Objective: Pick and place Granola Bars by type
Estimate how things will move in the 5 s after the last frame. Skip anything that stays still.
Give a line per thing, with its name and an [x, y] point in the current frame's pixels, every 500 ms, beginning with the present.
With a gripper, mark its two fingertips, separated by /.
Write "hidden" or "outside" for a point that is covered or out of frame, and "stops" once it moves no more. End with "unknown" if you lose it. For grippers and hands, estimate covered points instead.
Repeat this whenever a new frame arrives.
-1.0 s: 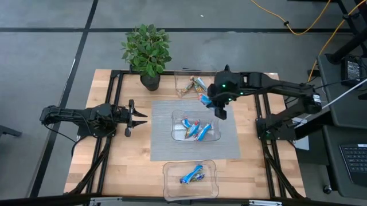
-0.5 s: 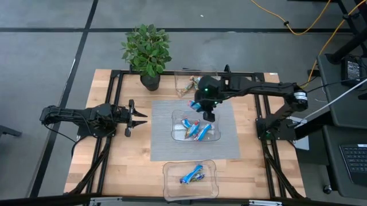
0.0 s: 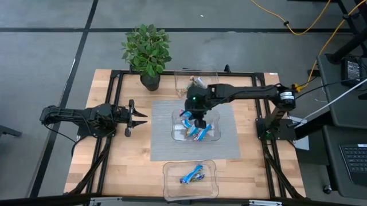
blue wrapped granola bar: [188, 115] [186, 121] [184, 125] [183, 128] stops
robot's right gripper: [190, 119]/[190, 119] [186, 130]/[186, 129] [186, 131]/[186, 131] [185, 131]/[185, 130] [185, 132]/[185, 129] [179, 127]/[179, 119] [188, 123]/[186, 115] [226, 114]/[224, 106] [245, 122]/[241, 114] [240, 128]/[237, 119] [233, 130]/[230, 121]

